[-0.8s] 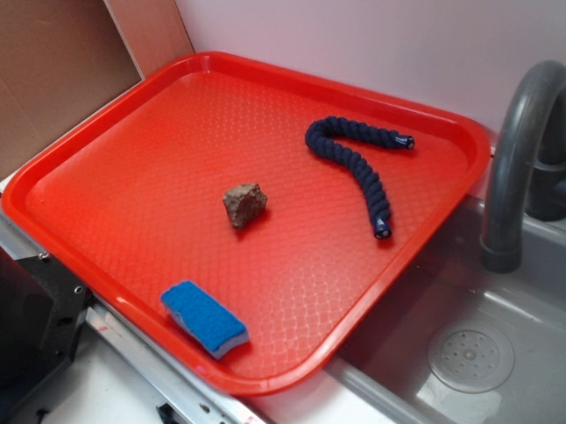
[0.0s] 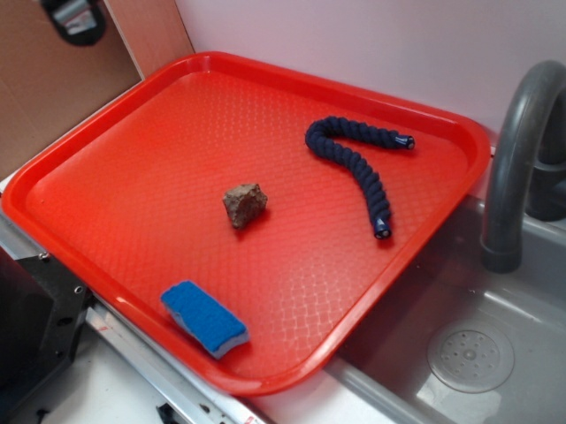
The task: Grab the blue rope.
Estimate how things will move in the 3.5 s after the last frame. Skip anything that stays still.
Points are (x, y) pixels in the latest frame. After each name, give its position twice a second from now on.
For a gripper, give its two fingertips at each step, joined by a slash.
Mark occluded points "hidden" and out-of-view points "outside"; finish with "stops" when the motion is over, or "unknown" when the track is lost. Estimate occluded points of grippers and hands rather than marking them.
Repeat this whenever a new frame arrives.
dark blue rope: (356, 160) (356, 160) (356, 160) (356, 160) (354, 162) (352, 164) (286, 117) (221, 70)
robot's right gripper: outside/(99, 18) outside/(223, 56) (363, 85)/(298, 125) (392, 162)/(329, 192) (392, 169)/(344, 198) (369, 176)/(348, 192) (284, 104)/(279, 127) (207, 40)/(219, 59)

